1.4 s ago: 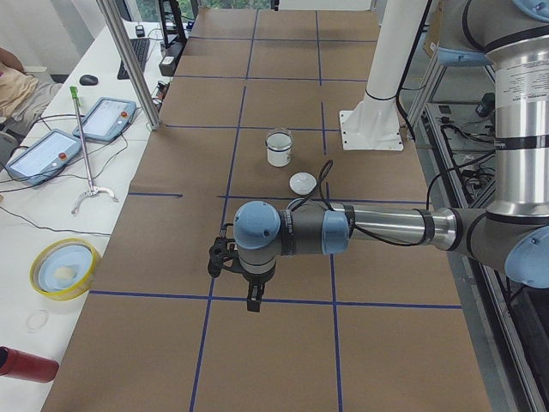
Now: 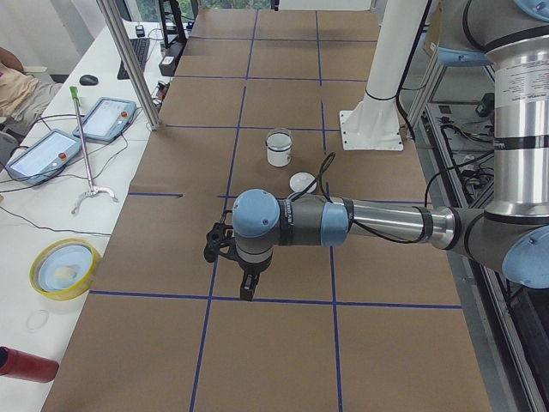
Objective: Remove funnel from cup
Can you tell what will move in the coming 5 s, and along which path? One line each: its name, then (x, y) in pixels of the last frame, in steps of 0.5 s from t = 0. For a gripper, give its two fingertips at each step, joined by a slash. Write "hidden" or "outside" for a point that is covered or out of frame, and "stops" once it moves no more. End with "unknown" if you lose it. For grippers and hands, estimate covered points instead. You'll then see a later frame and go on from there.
robot's left gripper: (250, 293)/(259, 261) (246, 280)/(256, 249) (237, 261)/(247, 230) (232, 242)/(242, 213) (225, 201)/(231, 174) (224, 167)/(223, 144) (240, 155)/(236, 135) (262, 142)/(254, 125) (273, 133)/(263, 118) (275, 135)/(265, 122) (279, 139)/(271, 127)

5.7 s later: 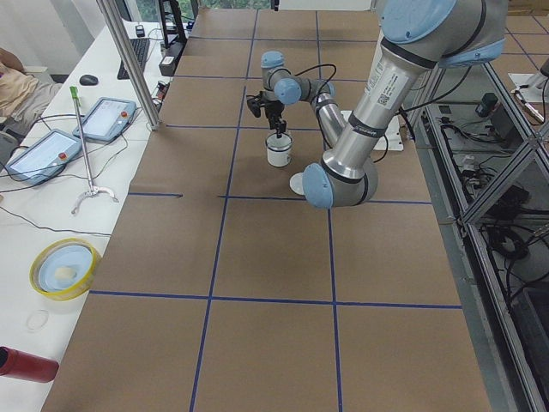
clear funnel: (279, 140) (279, 135) (279, 130) (269, 129) (249, 131) (228, 133) (217, 140) (210, 148) (205, 153) (209, 151) (210, 147)
robot's left gripper: (279, 138)/(273, 130) (279, 138)/(274, 132) (277, 130)/(276, 129) (270, 115)/(270, 115) (246, 110)/(246, 109) (222, 118)/(222, 117) (205, 133)/(204, 132) (199, 143)/(199, 143) (199, 143)/(198, 140) (219, 142)/(209, 123) (241, 148)/(231, 129)

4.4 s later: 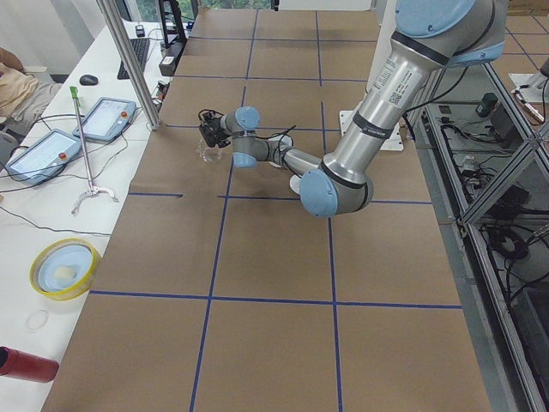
white round lid: (302, 183) (302, 183) (302, 183) (302, 183) (302, 183) (302, 183) (301, 178) (300, 169) (298, 160) (295, 152) (289, 145)
robot's left gripper: (214, 141)/(205, 124) (237, 146)/(227, 127) (260, 165)/(250, 146) (292, 181)/(280, 165) (302, 182)/(291, 168) (306, 182)/(296, 170) (304, 181)/(298, 174) (304, 180)/(299, 175) (304, 165)/(299, 159) (297, 142)/(292, 137) (289, 135)/(284, 130)

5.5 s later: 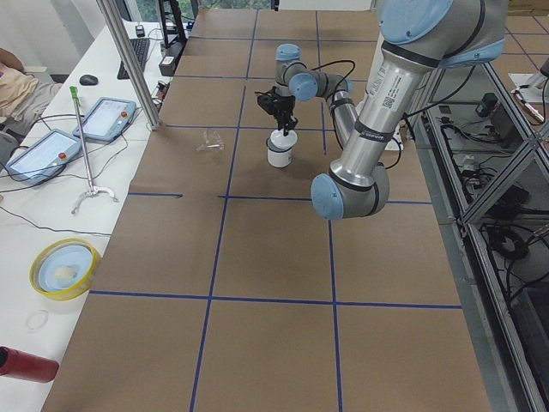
robot's left gripper: (286, 136)/(281, 131) (284, 136)/(279, 131) (283, 136)/(278, 131) (282, 137)/(278, 133) (282, 139)/(278, 134) (283, 140)/(277, 133) (281, 138)/(271, 125) (262, 153)/(258, 136) (242, 212)/(245, 188) (237, 283)/(243, 251) (238, 296)/(244, 262)

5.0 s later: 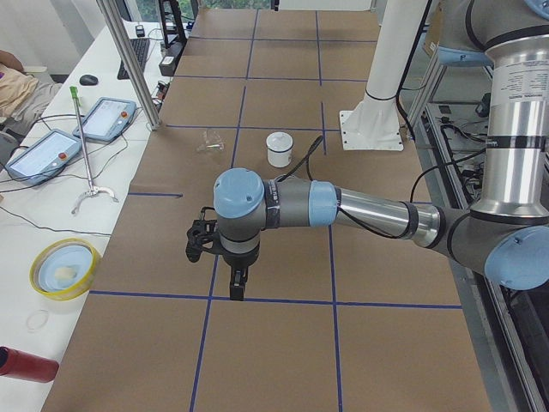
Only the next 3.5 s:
robot's left gripper: (239, 295)/(244, 261) (230, 310)/(237, 275) (230, 300)/(236, 268) (236, 302)/(242, 270) (243, 304)/(248, 272) stops

